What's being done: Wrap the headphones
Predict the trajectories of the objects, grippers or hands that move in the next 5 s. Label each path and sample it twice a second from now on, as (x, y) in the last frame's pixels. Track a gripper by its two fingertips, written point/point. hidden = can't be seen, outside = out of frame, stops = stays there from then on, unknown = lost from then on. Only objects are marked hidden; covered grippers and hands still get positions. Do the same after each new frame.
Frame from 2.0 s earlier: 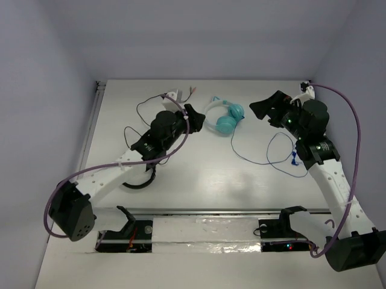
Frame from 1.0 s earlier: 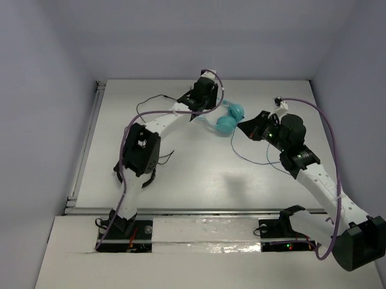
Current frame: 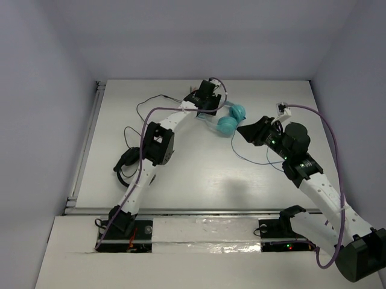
teal cat-ear headphones with blue cable: (226, 117) (224, 117) (208, 89) (203, 91) (201, 95) (202, 92) (205, 90) (207, 98) (207, 105) (212, 146) (210, 158)
robot's left gripper: (207, 111)/(214, 114) (205, 113)/(207, 113) (187, 91)/(189, 91) (180, 90)/(183, 89) (177, 93)/(179, 93) (179, 92)/(181, 92) (186, 94)/(188, 93) (192, 109)/(193, 108) (185, 114)/(187, 112) (190, 145)/(192, 145) (189, 149)/(192, 150)
robot's right gripper: (237, 128)/(240, 128) (239, 127)/(239, 127) (231, 128)/(242, 127) (230, 129)/(240, 123) (222, 147)/(227, 139) (211, 150)/(215, 146) (211, 154)/(211, 154) (201, 162)/(201, 162) (186, 182)/(186, 182) (199, 171)/(199, 171) (210, 162)/(210, 162)

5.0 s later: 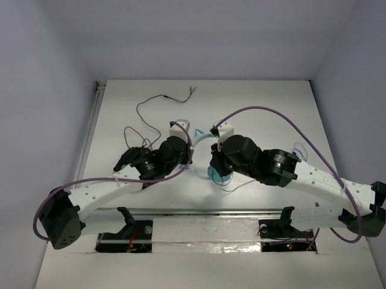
teal cat-ear headphones with blue cable: (210, 158) (212, 163) (212, 171) (210, 167) (202, 102) (199, 89) (196, 81) (200, 83) (195, 103) (212, 149) (212, 162)
robot's left gripper: (189, 149)/(192, 150) (193, 154)/(196, 155) (199, 158)/(201, 159) (187, 160)/(190, 161) (173, 96)/(176, 95) (165, 79)/(169, 79) (162, 74)/(166, 74) (166, 81)/(169, 81) (166, 106)/(169, 105) (188, 146)/(191, 146) (191, 153)/(194, 154)
robot's right gripper: (210, 162)/(210, 162) (205, 172)/(206, 172) (206, 174)/(207, 174) (214, 175)/(215, 174) (215, 173)/(225, 166) (211, 162)/(224, 156) (201, 166)/(214, 161) (208, 171)/(208, 171) (200, 207)/(200, 207) (206, 180)/(206, 180) (224, 153)/(224, 153)

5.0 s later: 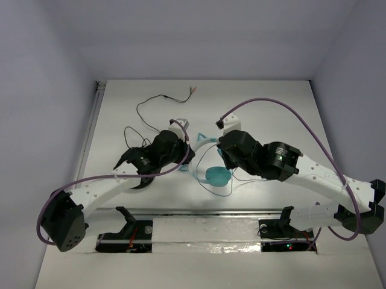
teal cat-ear headphones with blue cable: (212, 162) (212, 166) (213, 168) (212, 157) (210, 140) (214, 138) (208, 120) (189, 96) (180, 105) (193, 146) (208, 169)
robot's left gripper: (191, 153)/(194, 154) (189, 156)/(191, 157) (194, 157)/(196, 158) (191, 144)/(193, 145) (187, 131)/(189, 131) (192, 131)/(194, 131) (183, 115)/(186, 115) (164, 99)/(166, 98) (155, 115)/(157, 113) (169, 147)/(172, 147) (184, 162)/(187, 163)
robot's right gripper: (224, 153)/(224, 153) (240, 141)/(240, 141) (240, 142)/(240, 142) (223, 150)/(223, 150) (212, 156)/(213, 155) (206, 154)/(215, 149) (199, 169)/(207, 163) (201, 185)/(201, 185) (194, 199)/(194, 199) (203, 189)/(203, 189) (215, 165)/(215, 165)

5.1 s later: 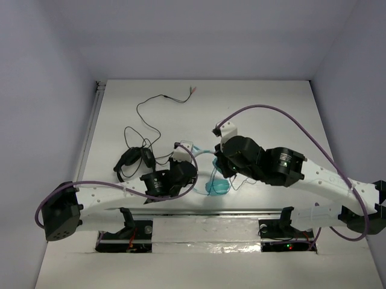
teal cat-ear headphones with blue cable: (211, 173) (213, 180) (215, 185) (215, 175) (219, 146) (218, 126) (213, 104) (204, 93) (202, 116) (209, 159) (211, 180)
robot's left gripper: (186, 165)/(188, 165) (186, 169)/(189, 169) (192, 173)/(195, 174) (191, 161)/(194, 162) (193, 137)/(196, 137) (190, 117)/(193, 118) (181, 95)/(184, 95) (175, 94)/(178, 93) (170, 115)/(173, 114) (187, 156)/(190, 157) (184, 171)/(187, 172)
robot's right gripper: (217, 162)/(217, 162) (235, 140)/(235, 140) (235, 138)/(235, 138) (227, 137)/(227, 137) (214, 153)/(220, 152) (208, 159)/(213, 157) (212, 170)/(213, 170) (214, 182)/(214, 182) (210, 192)/(210, 192) (217, 172)/(217, 172) (232, 153)/(232, 153)

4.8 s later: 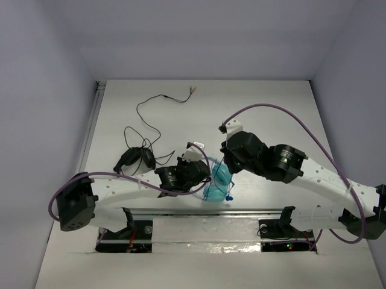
teal cat-ear headphones with blue cable: (211, 178) (212, 185) (214, 172) (217, 159) (220, 150) (221, 145) (222, 145) (221, 138) (216, 120) (213, 132) (214, 148)
robot's left gripper: (186, 168)/(189, 169) (186, 174)/(189, 175) (187, 167)/(190, 168) (188, 146)/(192, 147) (191, 139)/(194, 139) (189, 135)/(193, 135) (190, 134)/(193, 134) (189, 132)/(193, 133) (184, 116)/(188, 116) (187, 132)/(190, 132) (192, 151)/(195, 150)
robot's right gripper: (225, 159)/(225, 159) (239, 143)/(239, 143) (224, 150)/(225, 150) (211, 151)/(214, 150) (208, 158)/(212, 156) (219, 156)/(225, 154) (213, 160)/(222, 157) (209, 158)/(210, 157) (205, 172)/(207, 171) (203, 156)/(205, 156) (202, 141)/(205, 141)

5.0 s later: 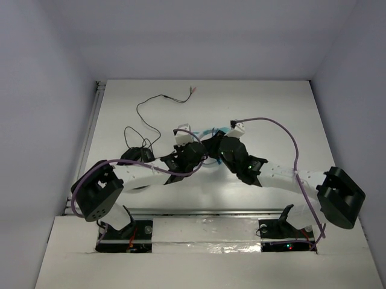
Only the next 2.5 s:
teal cat-ear headphones with blue cable: (214, 148) (216, 161) (217, 160) (217, 152) stops
robot's left gripper: (192, 151)/(195, 150) (193, 159)/(196, 159) (193, 161)/(196, 160) (194, 147)/(198, 146) (191, 140)/(202, 139) (163, 122)/(185, 119)
robot's right gripper: (202, 141)/(205, 141) (198, 124)/(205, 128) (203, 120)/(209, 123) (228, 121)/(241, 126) (246, 131)/(263, 138) (251, 137)/(267, 144)

